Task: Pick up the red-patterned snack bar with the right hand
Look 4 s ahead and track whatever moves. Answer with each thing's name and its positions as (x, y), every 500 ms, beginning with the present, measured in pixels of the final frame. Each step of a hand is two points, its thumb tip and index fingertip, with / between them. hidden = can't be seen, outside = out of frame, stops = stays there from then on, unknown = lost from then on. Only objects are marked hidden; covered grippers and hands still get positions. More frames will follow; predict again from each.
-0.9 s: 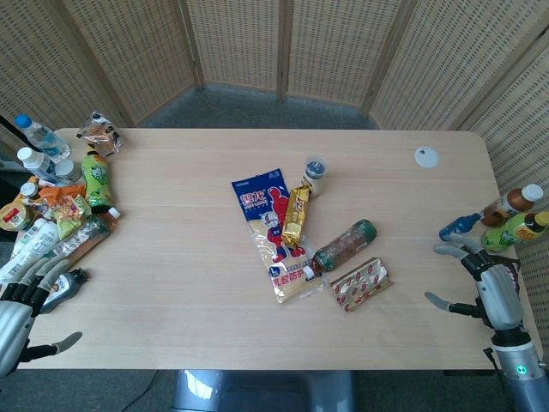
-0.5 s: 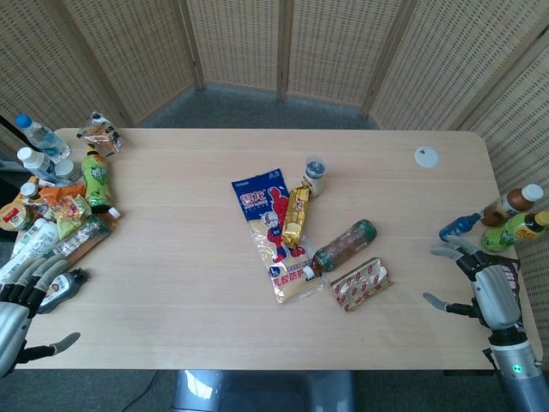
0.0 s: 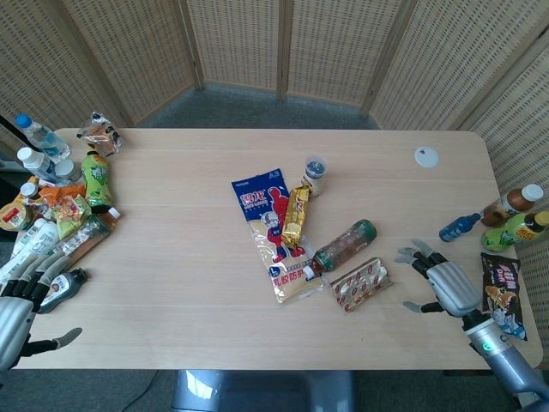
red-patterned snack bar: (361, 284) (361, 284) (361, 284) (361, 285) (367, 288) (375, 293) (369, 280) (351, 272) (331, 273)
right robot hand: (403, 303)/(395, 260) (387, 305)/(369, 261) (381, 306)/(359, 268) (378, 305)/(354, 270) (377, 303)/(358, 277) (381, 300)/(370, 284) (375, 291)/(364, 269) (358, 285)/(347, 259) (338, 285)/(326, 257)

